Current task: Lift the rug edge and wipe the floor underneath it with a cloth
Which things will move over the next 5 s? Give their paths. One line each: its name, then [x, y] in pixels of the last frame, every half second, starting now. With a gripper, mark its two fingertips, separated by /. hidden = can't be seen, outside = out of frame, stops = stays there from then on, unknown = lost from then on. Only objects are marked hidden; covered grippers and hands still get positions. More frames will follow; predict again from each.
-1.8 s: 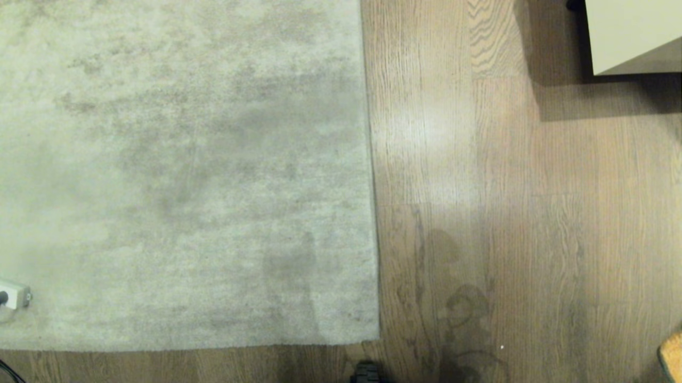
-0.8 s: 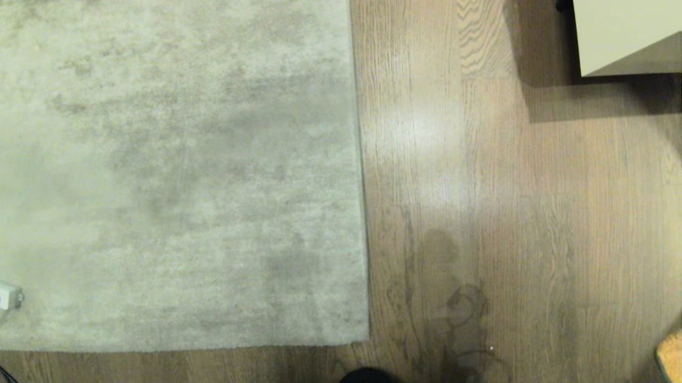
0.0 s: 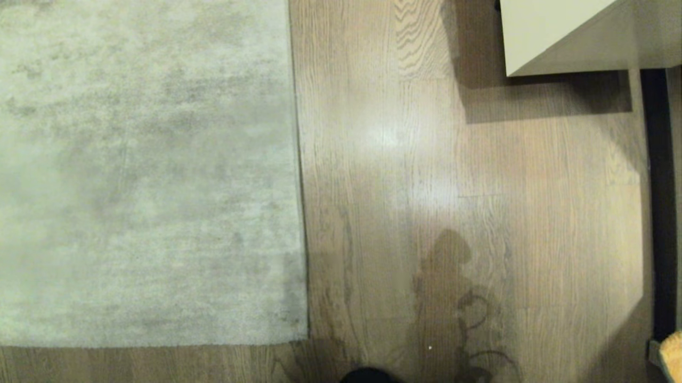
orange and grey cloth: [679, 364] [679, 364] [678, 364] [677, 366] [677, 361] [665, 340] [634, 312] [597, 283] [559, 259] [523, 243] [516, 238]
robot's right gripper: outside outside outside outside outside outside [647, 318]/[655, 318] [605, 279]/[612, 280] [574, 265]/[580, 266] [528, 249]/[533, 249] [515, 241]/[520, 241]

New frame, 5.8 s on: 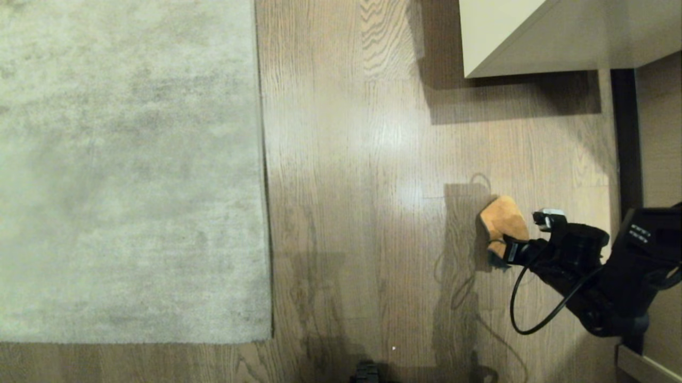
robot's right gripper: [511, 235]/[515, 235] [506, 234]/[522, 235] [503, 226]/[536, 229] [514, 221]/[557, 224] [538, 220]/[572, 222] [567, 228]/[568, 228] [593, 246]/[594, 246] [631, 258]/[632, 258] [675, 313]/[677, 313] outside outside

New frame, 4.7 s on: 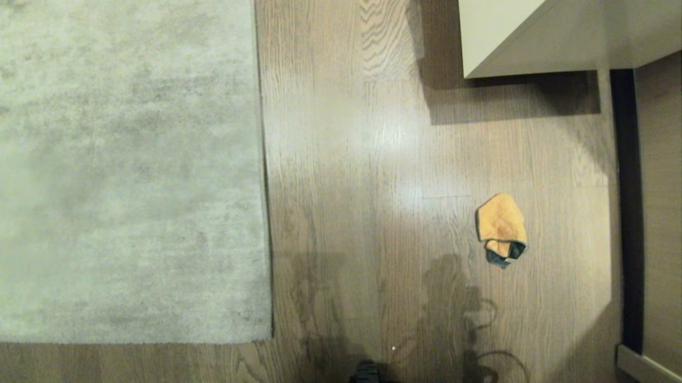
orange and grey cloth: [502, 229] [502, 229] [502, 229] [502, 229] [502, 229] [500, 231] [496, 236] [489, 244] [482, 257] [476, 270] [470, 284]

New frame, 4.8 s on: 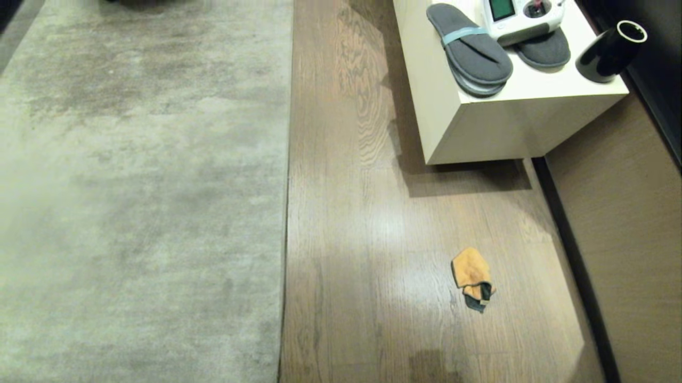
orange and grey cloth: [472, 278] [468, 292] [465, 306] [464, 321] [463, 337] [462, 351] [461, 359] stops

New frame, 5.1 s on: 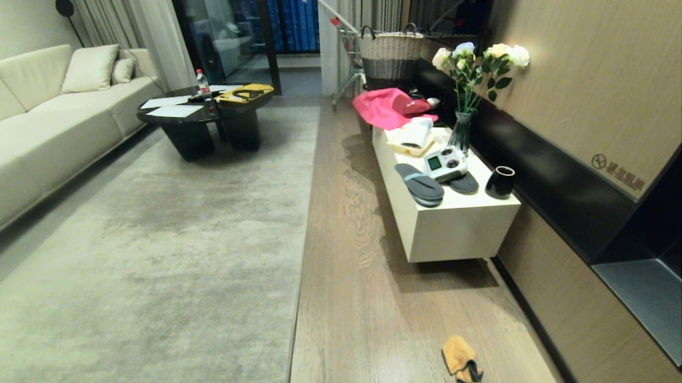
orange and grey cloth: [461, 361] [461, 361] [461, 361] [460, 364] [455, 370] [450, 376] [445, 380] [440, 381] stops

